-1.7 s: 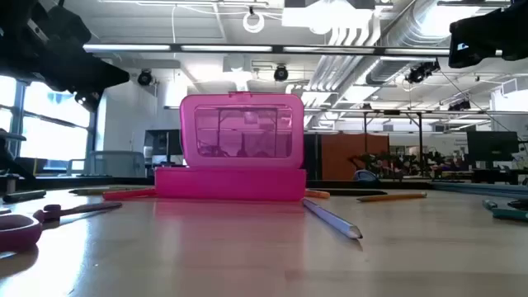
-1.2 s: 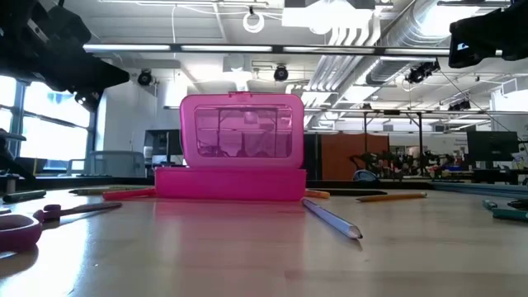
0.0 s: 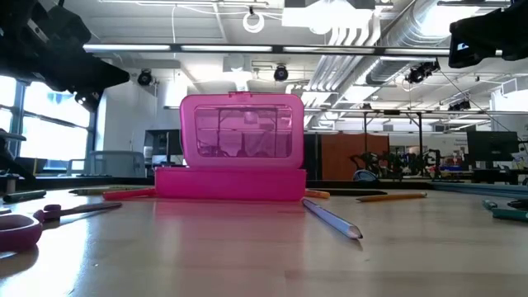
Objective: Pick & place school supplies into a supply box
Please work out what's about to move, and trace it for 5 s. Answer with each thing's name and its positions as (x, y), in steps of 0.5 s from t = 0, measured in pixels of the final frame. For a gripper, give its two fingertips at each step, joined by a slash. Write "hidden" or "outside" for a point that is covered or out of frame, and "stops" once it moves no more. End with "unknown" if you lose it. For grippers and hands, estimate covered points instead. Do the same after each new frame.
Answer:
robot's left gripper: (128, 79)/(127, 77) (128, 79)/(127, 77) (128, 79)/(127, 77) (128, 79)/(127, 77) (128, 79)/(127, 76) (134, 82)/(133, 80) (133, 81)/(132, 79) (133, 81)/(132, 79) (135, 80)/(135, 78) (138, 75)/(138, 73) (139, 58)/(139, 56)
robot's right gripper: (455, 25)/(455, 25) (455, 25)/(455, 25) (455, 25)/(455, 25) (455, 26)/(455, 26) (455, 25)/(455, 25) (455, 25)/(455, 25) (455, 25)/(455, 25) (450, 26)/(450, 26) (458, 0)/(458, 0) (414, 31)/(414, 31) (372, 79)/(372, 78)

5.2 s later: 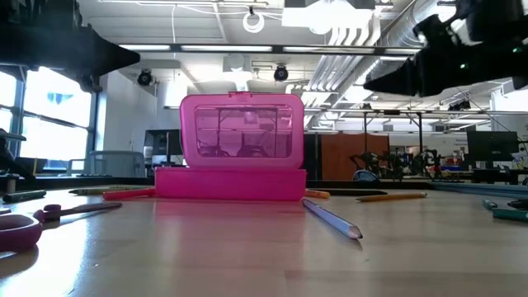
pink plastic supply box: (235, 148) (235, 148) (235, 148) (235, 148) (232, 148) (217, 148) (203, 148) (193, 148) (193, 148) (194, 148) (205, 150)
black pen: (346, 192) (346, 192) (346, 192) (346, 192) (335, 190) (295, 178) (254, 166) (235, 143) (208, 145) hidden hidden
olive green pencil: (120, 191) (120, 191) (120, 191) (120, 191) (123, 190) (136, 190) (149, 189) (157, 188) stops
pink-red marker: (132, 194) (132, 194) (132, 194) (132, 194) (129, 194) (115, 193) (100, 193) (88, 192) stops
robot's left gripper: (139, 59)/(139, 56) (139, 59)/(139, 57) (139, 57)/(139, 55) (139, 57)/(139, 55) (139, 57)/(139, 55) (139, 58)/(139, 56) (139, 60)/(139, 58) (139, 59)/(139, 57) (139, 62)/(139, 59) (139, 68)/(139, 66) (132, 91)/(135, 87)
robot's right gripper: (361, 90)/(362, 90) (329, 141)/(330, 141) (325, 182)/(326, 181) (333, 209)/(333, 207) (329, 194)/(329, 194) (335, 126)/(335, 126) (251, 135)/(251, 135) (220, 157)/(221, 156) (184, 142)/(185, 141) (182, 179)/(183, 177) (211, 184)/(213, 181)

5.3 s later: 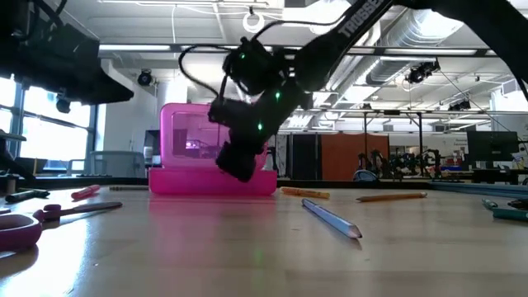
pink plastic supply box: (213, 151) (236, 135) (260, 136) (261, 143) (259, 154) stops
robot's left gripper: (130, 97)/(133, 93) (132, 108)/(136, 104) (133, 109)/(136, 105) (132, 106)/(136, 101) (132, 106)/(136, 102) (138, 102)/(141, 97) (144, 55)/(147, 51) (134, 97)/(138, 96) (120, 159)/(123, 159) (111, 177)/(115, 177) (109, 184)/(113, 185)
robot's right gripper: (218, 172)/(220, 168) (213, 106)/(215, 105) (232, 142)/(233, 140) (231, 122)/(233, 121) (253, 145)/(253, 144) (233, 139)/(234, 139) (219, 130)/(219, 129) (213, 122)/(214, 122) (212, 121)/(213, 121) (218, 132)/(219, 131) (221, 137)/(222, 136)

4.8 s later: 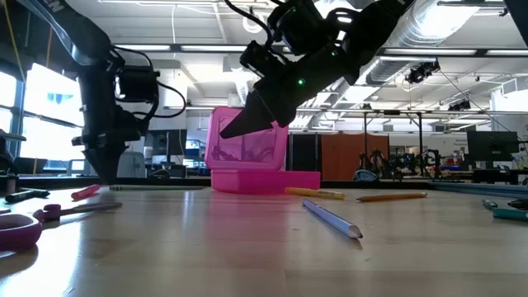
robot's left gripper: (108, 182)/(112, 183) (109, 184)/(113, 185) (114, 190)/(117, 191) (110, 193)/(112, 193) (109, 193)/(111, 193) (114, 159)/(114, 159) (146, 157)/(149, 156) (170, 169)/(174, 169) (165, 183)/(170, 183) (176, 180)/(181, 178) (175, 181)/(180, 179)
robot's right gripper: (220, 135)/(221, 134) (223, 140)/(224, 139) (223, 140)/(224, 140) (223, 141)/(224, 140) (224, 141)/(224, 141) (219, 116)/(220, 116) (233, 107)/(233, 106) (234, 106)/(234, 106) (236, 111)/(235, 110) (238, 115)/(238, 114) (239, 116)/(238, 115)

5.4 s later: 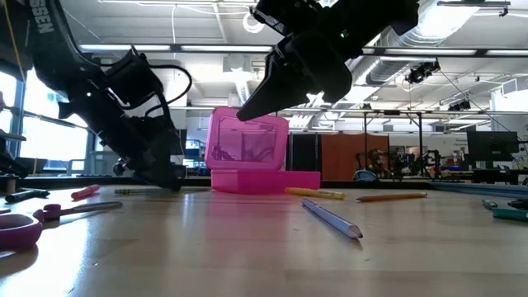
olive green pencil: (163, 191) (163, 191) (164, 191) (162, 191) (158, 191) (158, 191) (158, 192) (175, 162) (191, 132) (214, 125) (245, 154)
robot's left gripper: (174, 189)/(180, 188) (182, 205)/(189, 204) (187, 206)/(188, 205) (197, 190)/(197, 190) (185, 201)/(190, 200) (178, 211)/(183, 211) (180, 211)/(183, 211) (205, 170)/(206, 170) (211, 127)/(212, 126) (265, 122)/(267, 121) (284, 153)/(289, 152)
robot's right gripper: (239, 116)/(238, 115) (239, 117)/(239, 117) (242, 120)/(242, 120) (242, 121)/(242, 120) (243, 119)/(242, 119) (243, 120)/(243, 120) (246, 123)/(245, 122) (245, 120)/(244, 119) (245, 120)/(245, 119) (283, 138)/(282, 137) (289, 139)/(288, 138)

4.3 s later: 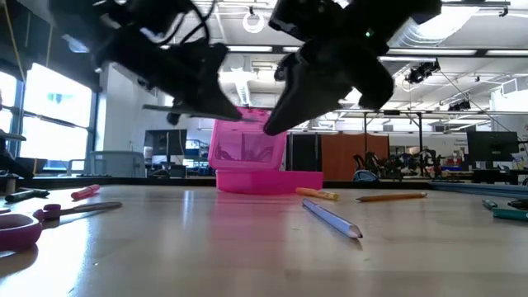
pink plastic supply box: (261, 153) (260, 152) (259, 152) (260, 145) (204, 136) (179, 139) (165, 146) (154, 151) stops
olive green pencil: (201, 114) (233, 142) (264, 171) (265, 172) hidden hidden hidden hidden hidden hidden hidden
light blue pencil: (332, 219) (332, 219) (332, 219) (332, 219) (332, 219) (332, 219) (332, 219) (332, 219) (332, 219) (332, 219) (310, 219)
robot's left gripper: (240, 119)/(241, 118) (285, 143)/(288, 143) (279, 164)/(283, 163) (288, 127)/(290, 127) (256, 59)/(257, 57) (227, 82)/(228, 82) outside outside outside stops
robot's right gripper: (267, 132)/(266, 131) (289, 139)/(288, 138) (289, 140)/(288, 138) (290, 140)/(288, 138) (260, 98)/(259, 98) (249, 88)/(248, 88) (277, 82)/(274, 82) (307, 111)/(306, 111) (309, 134)/(307, 134) (343, 157)/(318, 152) (328, 228)/(302, 221)

